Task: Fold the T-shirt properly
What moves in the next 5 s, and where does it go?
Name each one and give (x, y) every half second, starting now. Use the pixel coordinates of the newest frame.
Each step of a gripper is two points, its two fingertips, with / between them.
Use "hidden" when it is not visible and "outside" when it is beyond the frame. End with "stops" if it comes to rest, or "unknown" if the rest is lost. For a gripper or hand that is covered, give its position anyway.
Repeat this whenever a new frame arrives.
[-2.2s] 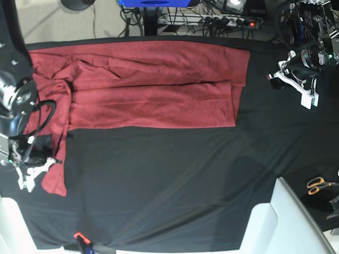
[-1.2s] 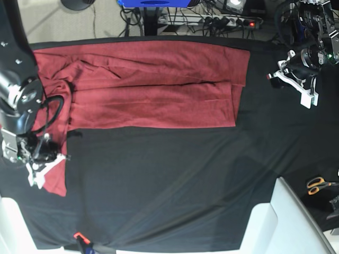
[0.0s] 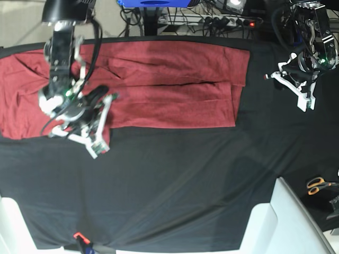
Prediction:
red T-shirt: (120, 88) (120, 87) (120, 87) (120, 87) (120, 87) (120, 87) (120, 87) (120, 87) (120, 87) (125, 87) (138, 88)
robot's left gripper: (278, 87)/(278, 87) (279, 87)/(278, 87) (279, 87)/(278, 87) (279, 87)/(279, 87) (282, 87)/(274, 88) (260, 89)/(240, 89) (242, 90)/(223, 90) (234, 90)/(223, 91) (221, 92)/(220, 92) (252, 97)/(252, 97) (265, 97)/(264, 97)
robot's right gripper: (98, 132)/(97, 132) (118, 105)/(117, 105) (137, 82)/(137, 82) (142, 81)/(139, 83) (102, 109)/(80, 116) (72, 101)/(51, 103) stops

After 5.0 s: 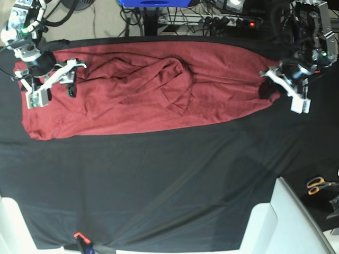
red T-shirt: (138, 88) (124, 88) (113, 88) (108, 89) (105, 89) stops
robot's left gripper: (265, 97)/(264, 97) (211, 101)/(210, 100) (168, 105)/(167, 104) (139, 104)/(137, 103) (131, 107)/(130, 107) (126, 109)/(125, 109) (123, 112)/(121, 111) (93, 106)/(81, 100) (163, 149)/(163, 149) (304, 96)/(304, 96) (307, 90)/(307, 90)
robot's right gripper: (72, 99)/(51, 101) (71, 99)/(51, 101) (71, 99)/(51, 101) (71, 99)/(51, 101) (71, 99)/(50, 101) (71, 100)/(50, 102) (71, 102)/(50, 104) (71, 102)/(50, 103) (75, 104)/(54, 109) (144, 109)/(143, 110) (172, 98)/(172, 98)

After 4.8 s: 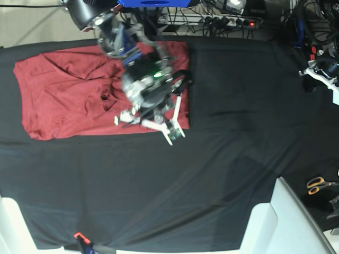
robot's left gripper: (309, 90)/(309, 90) (307, 90)/(306, 90) (307, 89)/(307, 89) (304, 94)/(303, 94) (215, 108)/(214, 108) (176, 118)/(175, 118) (156, 109)/(156, 109) (141, 119)/(141, 119) (146, 113)/(146, 113) (160, 105)/(160, 105) (160, 109)/(160, 109)
robot's right gripper: (160, 116)/(160, 116) (164, 95)/(164, 95) (149, 89)/(148, 89) (140, 92)/(140, 92) (39, 122)/(38, 122) (38, 97)/(37, 97) (50, 100)/(49, 100) (46, 105)/(45, 105) (44, 108)/(44, 108) (46, 102)/(46, 102) (49, 103)/(49, 103)

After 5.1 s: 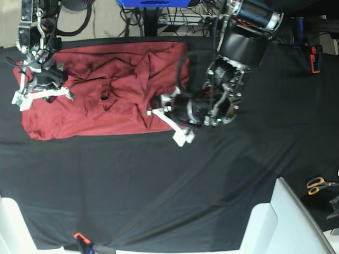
robot's left gripper: (154, 107)/(154, 107) (137, 114)/(137, 114) (137, 115)/(137, 115) (138, 107)/(138, 108) (126, 99)/(125, 99) (118, 98)/(117, 98) (132, 106)/(132, 106) (144, 104)/(144, 104) (147, 97)/(146, 98) (135, 92)/(134, 92) (124, 93)/(124, 93)
robot's right gripper: (49, 104)/(49, 104) (48, 108)/(48, 108) (53, 110)/(52, 110) (52, 112)/(52, 112) (52, 112)/(52, 112) (51, 117)/(51, 116) (52, 118)/(51, 118) (47, 114)/(47, 114) stops

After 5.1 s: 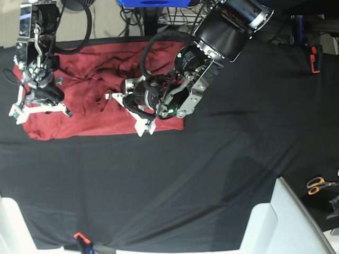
robot's left gripper: (124, 92)/(124, 92) (111, 76)/(111, 76) (117, 88)/(117, 88) (126, 90)/(125, 90) (129, 77)/(128, 77) (119, 73)/(119, 73) (113, 78)/(113, 78) (233, 108)/(232, 108) (280, 60)/(280, 60) (279, 61)/(279, 61) (277, 58)/(277, 58)
robot's right gripper: (47, 114)/(47, 114) (47, 114)/(47, 114) (50, 117)/(50, 117) (51, 116)/(50, 116) (51, 116)/(51, 116) (53, 116)/(53, 115) (54, 116)/(53, 116) (112, 99)/(112, 98) (125, 90)/(124, 90) (115, 99)/(114, 99) (100, 120)/(99, 120)

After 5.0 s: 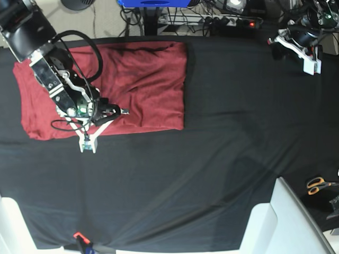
robot's left gripper: (277, 58)/(277, 58) (276, 60)/(276, 60) (276, 70)/(276, 71) (276, 69)/(275, 69) (276, 70)/(275, 70) (276, 72)/(276, 72) stops
robot's right gripper: (100, 120)/(99, 120) (101, 118)/(101, 118) (114, 80)/(113, 80) (86, 86)/(85, 86) (106, 70)/(106, 70) (123, 69)/(123, 69) (159, 66)/(158, 66) (153, 58)/(153, 59) (84, 129)/(76, 127) (13, 122)/(1, 112) (17, 108)/(8, 94)

